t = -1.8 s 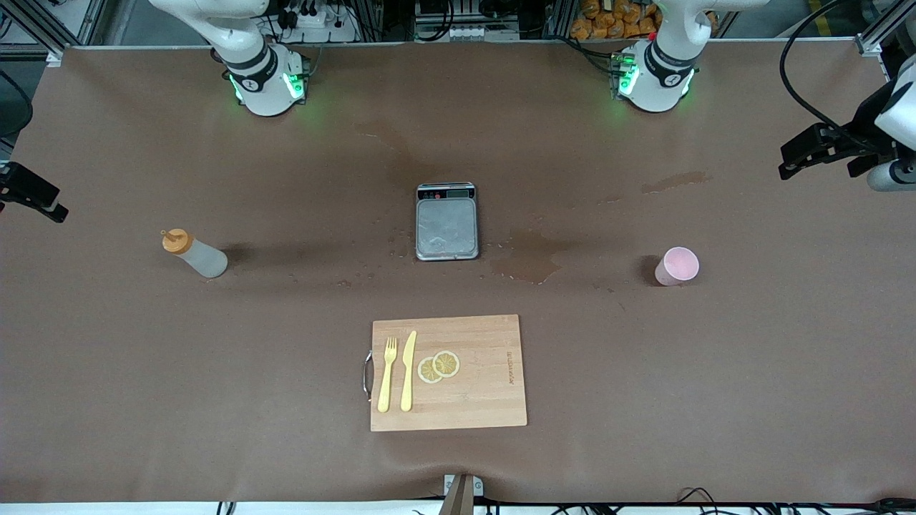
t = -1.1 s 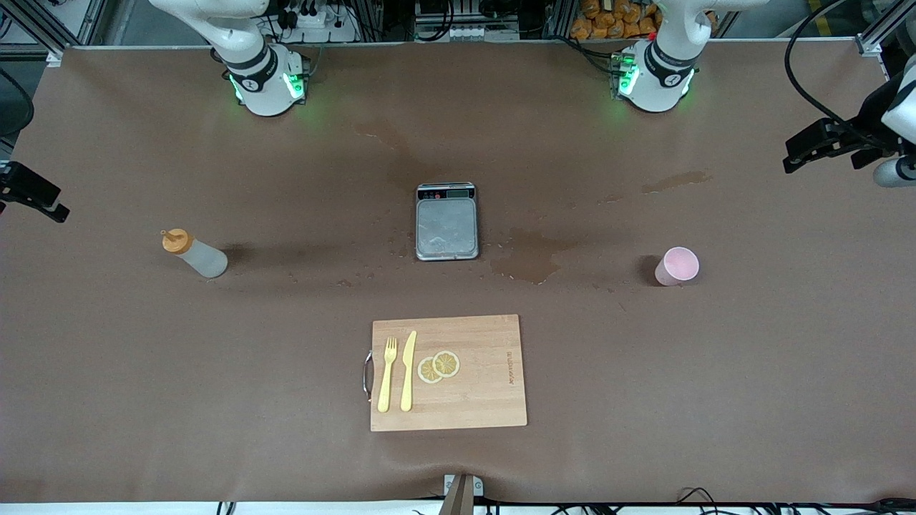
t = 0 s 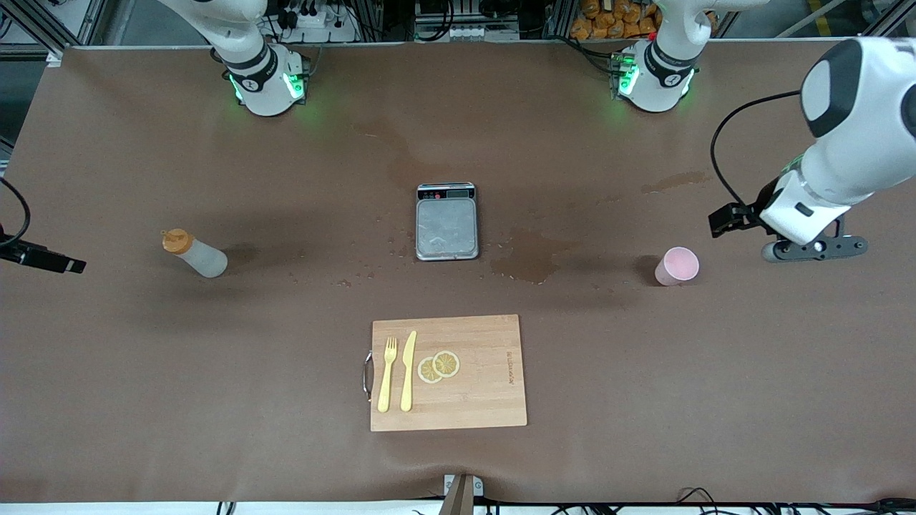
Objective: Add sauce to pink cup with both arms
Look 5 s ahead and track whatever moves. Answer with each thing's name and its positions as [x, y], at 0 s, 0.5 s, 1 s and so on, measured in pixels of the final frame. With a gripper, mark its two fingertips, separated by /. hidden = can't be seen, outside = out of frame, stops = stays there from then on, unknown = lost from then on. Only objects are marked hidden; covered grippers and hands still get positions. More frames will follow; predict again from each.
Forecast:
pink cup: [677, 266] [677, 266] [677, 266] [677, 266] [677, 266] [677, 266] [639, 259] [596, 250] [552, 241] [506, 230] [460, 219]
sauce bottle with orange cap: [196, 255] [196, 255] [196, 255] [196, 255] [196, 255] [196, 255] [197, 259] [198, 263] [200, 267] [220, 266] [241, 265]
robot's left gripper: [716, 233]/[766, 230] [694, 242]/[738, 238] [680, 248]/[721, 244] [679, 258]/[719, 253] [679, 267]/[716, 261] [688, 267]/[706, 264] [693, 269]/[694, 269] [659, 265]/[660, 264] [569, 238]/[570, 238] [508, 218]/[509, 218] [474, 215]/[476, 215]
robot's right gripper: [44, 251]/[81, 265] [68, 255]/[93, 278] [120, 254]/[132, 282] [150, 248]/[160, 277] [170, 243]/[180, 272] [192, 242]/[201, 271] [208, 244]/[215, 264] [207, 248]/[212, 263] [211, 256]/[218, 272] [231, 257]/[240, 272] [248, 249]/[259, 264]

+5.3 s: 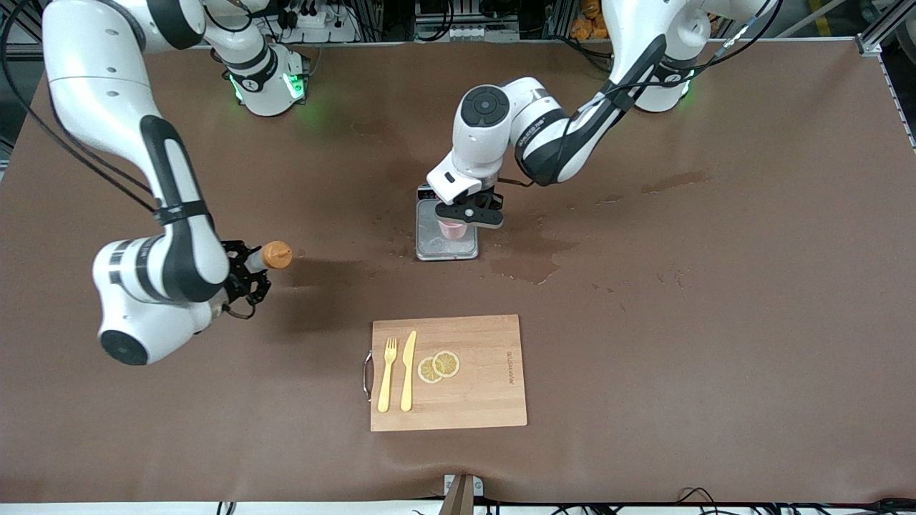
sauce bottle with orange cap: [250, 262] [286, 252] [316, 242] [341, 235] [362, 224] hidden hidden hidden [349, 225] [275, 234] [198, 243]
robot's left gripper: [466, 216]/[467, 217] [460, 224]/[461, 224] [448, 219]/[463, 219] [456, 220]/[500, 218] [542, 247]/[593, 240] [614, 264]/[666, 256] [664, 258]/[718, 247] [730, 223]/[789, 214] [775, 205]/[837, 200] [782, 192]/[844, 187] [781, 189]/[843, 184]
robot's right gripper: [258, 246]/[268, 261] [281, 240]/[290, 256] [312, 227]/[318, 243] [333, 217]/[336, 235] [350, 205]/[352, 222] [349, 198]/[349, 215] [350, 194]/[350, 211] [347, 196]/[347, 212] [341, 206]/[344, 223] [279, 217]/[290, 237] [186, 225]/[200, 244]

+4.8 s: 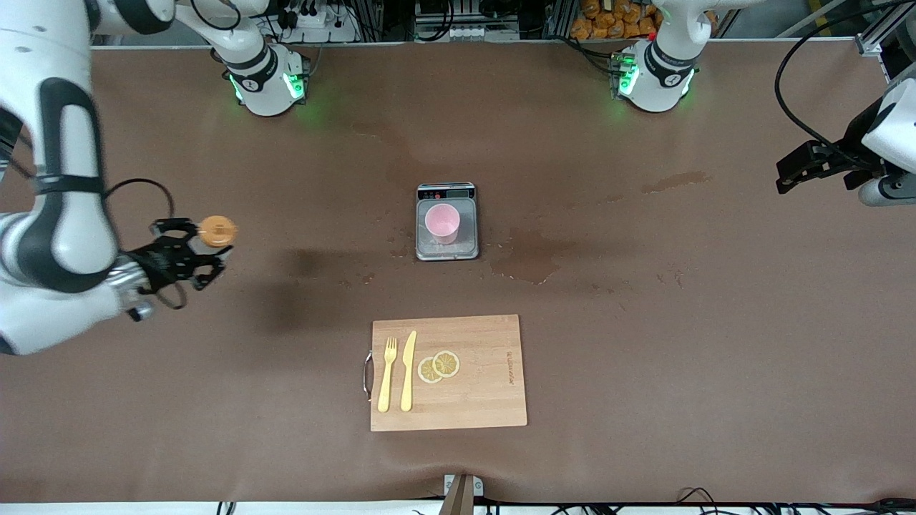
sauce bottle with orange cap: [202, 242] [192, 245] [182, 248] [184, 251] [188, 253] stops
robot's left gripper: [781, 189]/[844, 184] [780, 189]/[842, 184] [779, 188]/[841, 183] [776, 188]/[838, 184] [776, 188]/[838, 183] [778, 184]/[841, 180] [785, 177]/[848, 174] [789, 171]/[852, 167] [787, 171]/[850, 168] [784, 171]/[847, 168] [778, 171]/[841, 168]
robot's right gripper: [213, 224]/[227, 244] [173, 228]/[185, 246] [185, 235]/[194, 251] [193, 238]/[202, 253] [198, 242]/[207, 257] [190, 239]/[205, 266] [171, 242]/[186, 269] [136, 238]/[155, 265] [127, 229]/[158, 251] [143, 219]/[185, 235] [118, 219]/[166, 233]

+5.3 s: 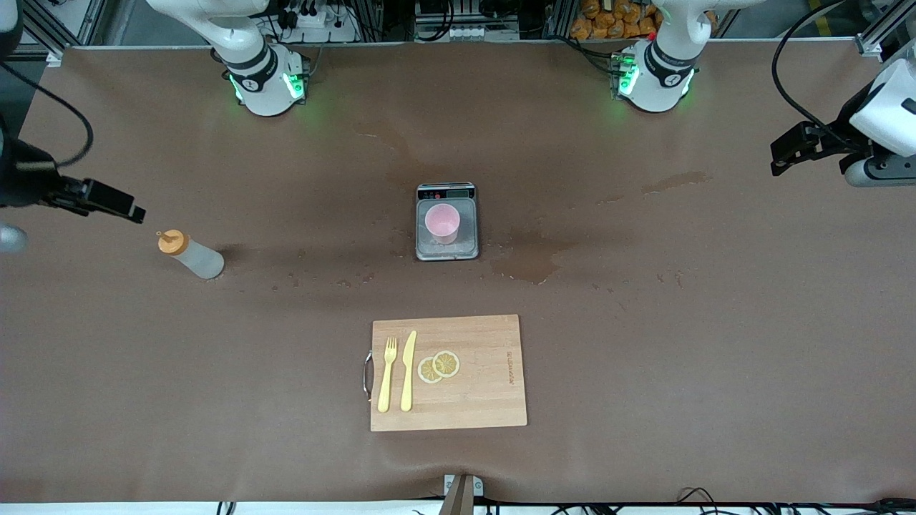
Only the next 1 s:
robot's right gripper: [93, 211]/[143, 218] [78, 190]/[130, 194] [51, 204]/[109, 206]

